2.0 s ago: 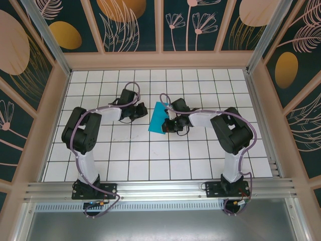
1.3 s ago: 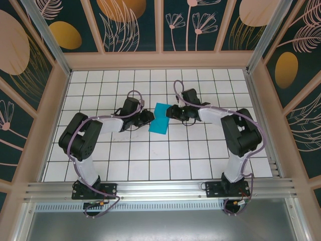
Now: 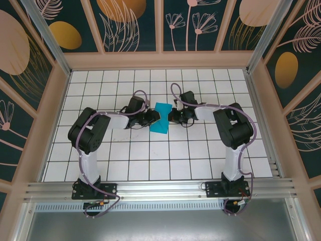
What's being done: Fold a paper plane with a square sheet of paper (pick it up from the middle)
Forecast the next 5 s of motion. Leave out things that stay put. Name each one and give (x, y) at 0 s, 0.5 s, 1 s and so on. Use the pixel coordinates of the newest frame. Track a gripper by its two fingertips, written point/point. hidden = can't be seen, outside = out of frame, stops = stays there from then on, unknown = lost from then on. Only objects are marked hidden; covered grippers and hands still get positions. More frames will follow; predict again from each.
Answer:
blue folded paper: (161, 118) (162, 117) (157, 110) (151, 105) (144, 101) (139, 98) (143, 100) (146, 102) (149, 104) (149, 106) (159, 114)
robot's left gripper: (158, 120)/(160, 118) (160, 118)/(161, 118) (154, 109)/(154, 109) (137, 89)/(137, 89) (136, 99)/(137, 99) (148, 106)/(148, 106) (152, 109)/(161, 109) (152, 99)/(167, 97) (120, 108)/(134, 100) (114, 111)/(128, 101) (121, 111)/(133, 103)
robot's right gripper: (168, 119)/(169, 119) (169, 118)/(172, 119) (182, 104)/(191, 108) (191, 101)/(202, 107) (195, 104)/(207, 113) (202, 105)/(215, 115) (201, 99)/(213, 108) (187, 103)/(198, 109) (151, 102)/(157, 104) (141, 107)/(147, 108) (150, 118)/(156, 117)

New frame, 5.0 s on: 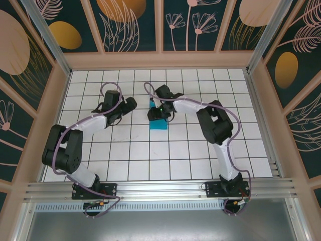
blue folded paper: (159, 114) (160, 115) (160, 115) (160, 115) (160, 115) (160, 115) (161, 117) (161, 121) (161, 119) stops
robot's left gripper: (121, 111)/(133, 103) (144, 106)/(150, 103) (156, 107)/(160, 105) (156, 107)/(161, 104) (156, 107)/(161, 104) (156, 107)/(160, 104) (158, 107)/(161, 105) (159, 110)/(161, 109) (156, 116)/(158, 115) stops
robot's right gripper: (150, 119)/(156, 118) (161, 108)/(170, 110) (167, 123)/(174, 127) (165, 122)/(171, 126) (164, 124)/(169, 128) (164, 125)/(170, 130) (167, 129)/(167, 130) (170, 134)/(170, 134) (167, 129)/(168, 129) (162, 123)/(163, 123) (161, 122)/(162, 123)

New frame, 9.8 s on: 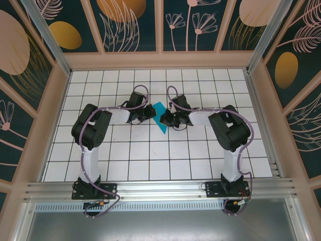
robot's left gripper: (154, 114)/(155, 114) (155, 114)/(155, 114) (155, 114)/(155, 114) (155, 114)/(155, 114) (155, 114)/(155, 114) (150, 107)/(151, 107) (151, 110)/(152, 110) (159, 116)/(159, 116) (160, 120)/(160, 120) stops

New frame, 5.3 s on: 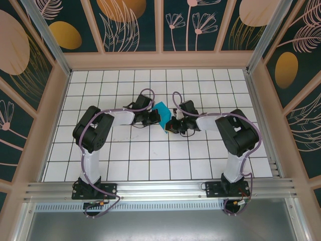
robot's left gripper: (159, 120)/(159, 120) (159, 120)/(159, 120) (159, 120)/(159, 120) (159, 120)/(159, 120) (159, 120)/(160, 120) (159, 120)/(160, 120) (156, 114)/(157, 114) (160, 127)/(160, 127) (159, 132)/(159, 132) stops
robot's right gripper: (165, 129)/(165, 129) (166, 132)/(166, 132) (165, 127)/(165, 127) (166, 129)/(166, 129) (166, 121)/(166, 121) (166, 124)/(166, 124) (164, 125)/(164, 125) (162, 127)/(162, 127) (161, 126)/(162, 127) (162, 127)/(162, 127) (166, 121)/(166, 122)

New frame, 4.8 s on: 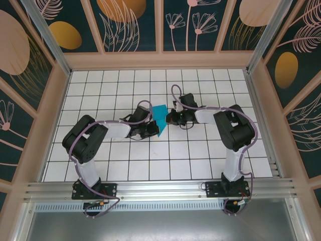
robot's left gripper: (158, 132)/(158, 132) (157, 132)/(157, 132) (157, 132)/(157, 132) (157, 132)/(157, 131) (157, 132)/(157, 132) (157, 132)/(157, 131) (156, 131)/(156, 131) (158, 127)/(159, 126) (160, 129)/(160, 129) (155, 136)/(155, 135) (160, 124)/(161, 124)
robot's right gripper: (166, 121)/(166, 121) (165, 120)/(165, 121) (168, 117)/(168, 117) (161, 124)/(161, 124) (162, 125)/(162, 125) (172, 114)/(172, 114) (162, 120)/(162, 120) (163, 122)/(163, 122) stops

